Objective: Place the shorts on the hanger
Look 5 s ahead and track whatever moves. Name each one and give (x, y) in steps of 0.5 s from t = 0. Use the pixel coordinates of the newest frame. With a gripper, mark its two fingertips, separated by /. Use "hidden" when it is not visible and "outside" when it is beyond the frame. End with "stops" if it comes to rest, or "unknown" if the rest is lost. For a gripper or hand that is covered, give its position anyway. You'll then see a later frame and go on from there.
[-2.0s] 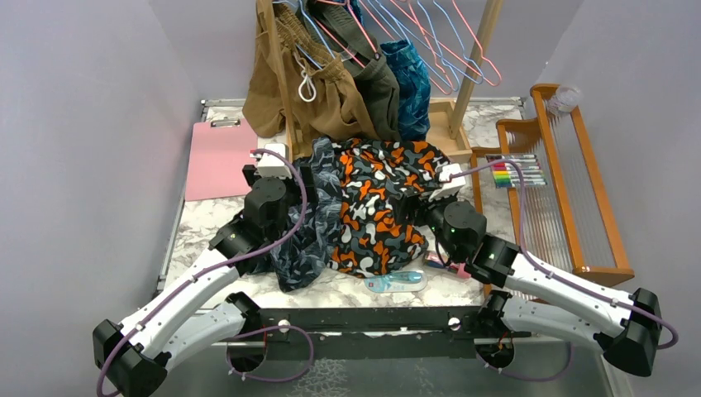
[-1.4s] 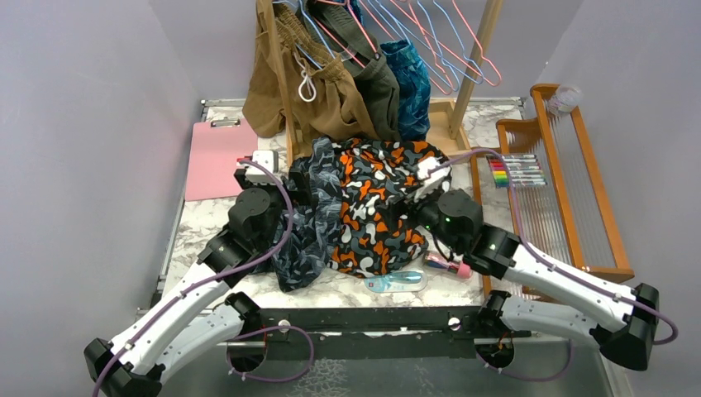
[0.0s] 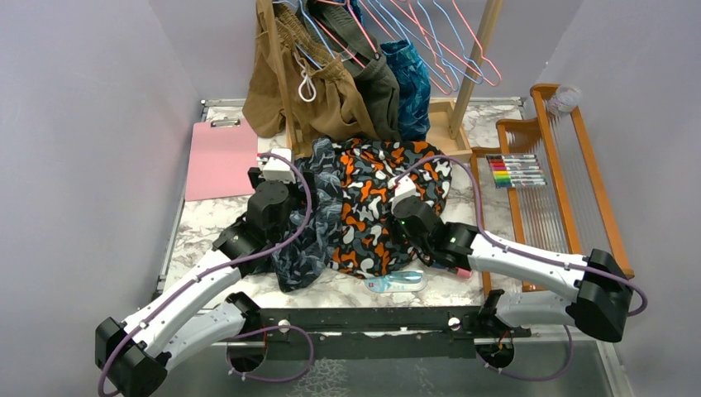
orange camouflage shorts: (383, 204) (387, 204) (382, 201) (374, 197) (371, 199) (351, 208) (352, 214) stops
dark blue-grey patterned shorts: (305, 219) (309, 227) (310, 232) (309, 244) (305, 254) stops
robot's left gripper: (278, 177)/(312, 179) (272, 181)/(307, 180) (280, 185)/(314, 186) (269, 178)/(304, 177) (257, 175)/(293, 174) (242, 180)/(278, 174) (247, 180)/(283, 175) (255, 179)/(291, 177) (266, 178)/(304, 179) stops
robot's right gripper: (386, 222)/(386, 222) (389, 209)/(389, 209) (390, 211)/(390, 211) (375, 156)/(375, 156) (351, 142)/(351, 142) (380, 155)/(380, 155) (380, 151)/(380, 151) (348, 169)/(372, 157) (388, 216)/(410, 200) (379, 246)/(392, 233) (380, 237)/(381, 236)

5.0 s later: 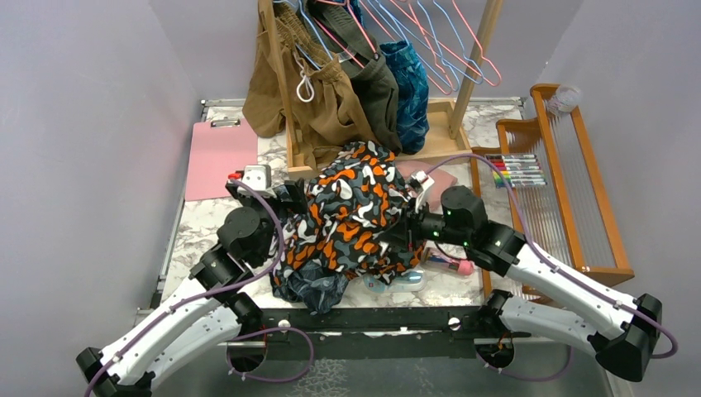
orange camouflage shorts: (350, 216) (348, 218) (352, 216) (352, 216) (352, 216) (352, 214) (342, 204) (339, 204) (336, 203) (337, 202) (332, 196)
robot's left gripper: (264, 178)/(301, 178) (239, 177)/(276, 176) (286, 169)/(321, 184) (354, 197)/(377, 227) (372, 208)/(396, 238) (357, 204)/(357, 204) (275, 160)/(275, 160) (267, 180)/(267, 180) (267, 176)/(267, 176) (269, 176)/(269, 176) (269, 166)/(269, 166)
robot's right gripper: (380, 236)/(380, 235) (326, 190)/(331, 182) (373, 227)/(389, 208) (394, 233)/(412, 220) (415, 218)/(433, 209) (413, 222)/(432, 213) (387, 227)/(405, 215) (380, 237)/(395, 225) (359, 259)/(374, 242) (360, 266)/(379, 248) (376, 209)/(376, 209)

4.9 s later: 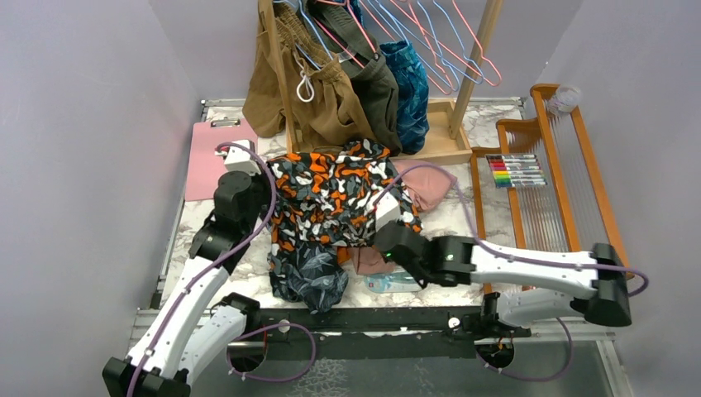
orange camouflage shorts: (337, 200) (323, 191) (314, 189) (330, 202) (334, 214) (332, 226) (332, 228) (332, 228) (332, 228) (316, 204) (307, 190)
robot's left gripper: (269, 174)/(269, 174) (242, 95)/(242, 95) (283, 113)/(283, 113) (293, 156)/(295, 156) (298, 154)/(324, 181) (328, 142)/(343, 184) (368, 176)/(369, 220) (375, 198)/(375, 211) (365, 175)/(365, 175) (314, 111)/(314, 111) (288, 98)/(288, 98)
robot's right gripper: (378, 233)/(378, 233) (416, 120)/(416, 120) (384, 166)/(384, 166) (393, 152)/(394, 152) (397, 167)/(397, 167) (391, 195)/(391, 195) (382, 216)/(382, 216) (381, 217)/(381, 217) (380, 231)/(394, 190) (370, 248)/(381, 214) (340, 259)/(354, 236)

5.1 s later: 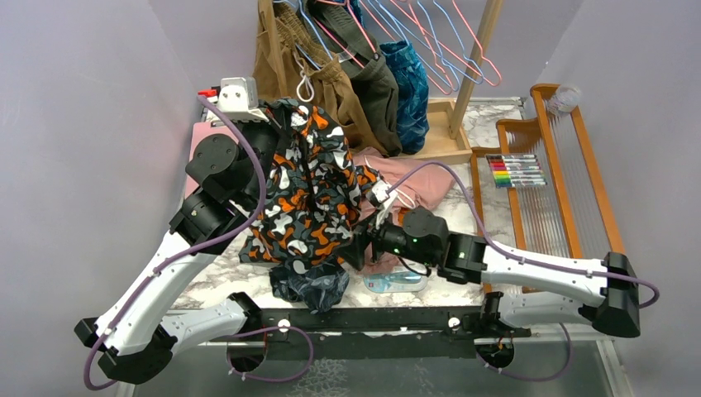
orange camouflage shorts: (307, 190) (319, 183) (338, 193) (358, 255) (361, 254) (361, 254) (361, 254) (361, 254) (361, 254) (356, 240) (342, 214)
robot's left gripper: (288, 98)/(288, 98) (288, 99)/(288, 99) (247, 103)/(247, 103) (304, 187)/(304, 187) (281, 191)/(307, 191) (291, 172)/(324, 186) (312, 153)/(343, 169) (311, 155)/(338, 170) (323, 158)/(328, 161) (290, 135)/(290, 135) (259, 142)/(259, 142)
robot's right gripper: (334, 248)/(351, 228) (339, 212)/(339, 212) (435, 164)/(435, 164) (382, 208)/(382, 208) (392, 196)/(392, 196) (396, 205)/(396, 205) (397, 210)/(397, 210) (399, 210)/(399, 210) (399, 212)/(399, 212) (388, 194)/(388, 194) (366, 154)/(366, 154)

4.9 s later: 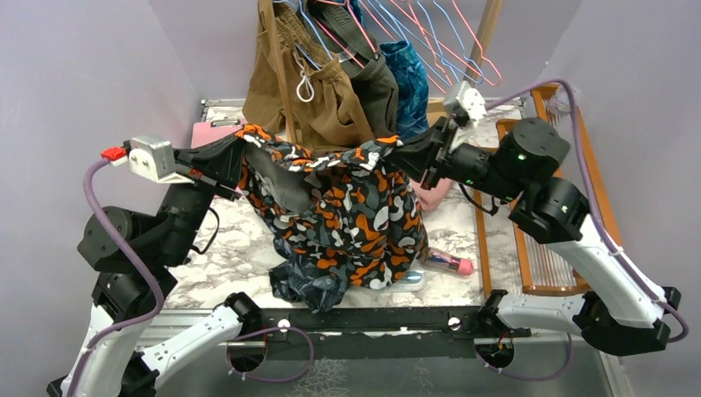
orange camouflage shorts: (342, 208) (345, 231) (346, 238) (346, 239) (346, 239) (340, 233) (334, 235) (341, 250) (344, 254) (339, 252) (336, 251)
robot's left gripper: (247, 132)/(247, 132) (282, 174)/(282, 174) (287, 190)/(287, 190) (290, 184)/(290, 184) (292, 181)/(292, 181) (279, 172)/(279, 172) (253, 152)/(253, 152) (282, 187)/(282, 187) (283, 190)/(283, 190) (275, 178)/(275, 178) (273, 171)/(273, 171)
robot's right gripper: (377, 150)/(377, 150) (386, 172)/(386, 172) (385, 185)/(401, 183) (392, 208)/(408, 202) (368, 224)/(386, 220) (356, 205)/(356, 205) (389, 265)/(389, 265) (390, 256)/(397, 243) (393, 219)/(411, 201) (341, 236)/(360, 209) (342, 230)/(363, 204)

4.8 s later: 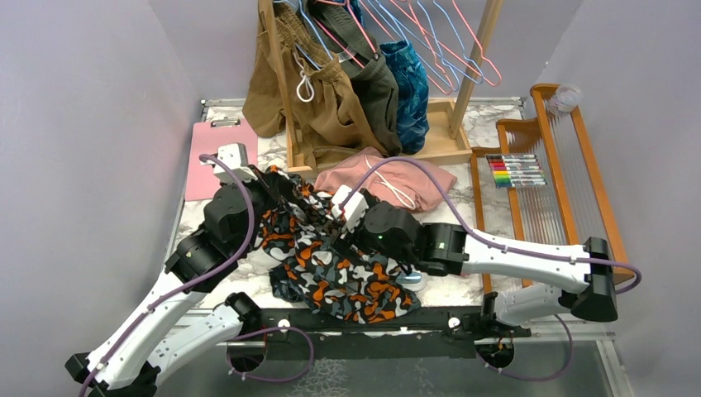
orange camouflage shorts: (336, 251) (336, 251) (338, 252) (340, 255) (342, 257) (343, 258) (344, 256) (343, 251) (342, 247) (336, 229) (335, 233)
robot's left gripper: (273, 172)/(273, 172) (273, 171)/(273, 171) (272, 174)/(272, 174) (276, 186)/(308, 192) (306, 192)/(328, 227) (333, 216)/(346, 250) (334, 223)/(348, 256) (338, 227)/(351, 252) (330, 215)/(330, 216) (279, 136)/(279, 136) (278, 167)/(279, 167)
robot's right gripper: (335, 239)/(354, 210) (349, 213)/(371, 193) (361, 195)/(361, 194) (377, 207)/(377, 207) (381, 220)/(381, 220) (381, 217)/(381, 217) (387, 207)/(387, 207) (387, 207)/(387, 207) (387, 209)/(387, 209) (359, 172)/(359, 172) (345, 172)/(345, 172)

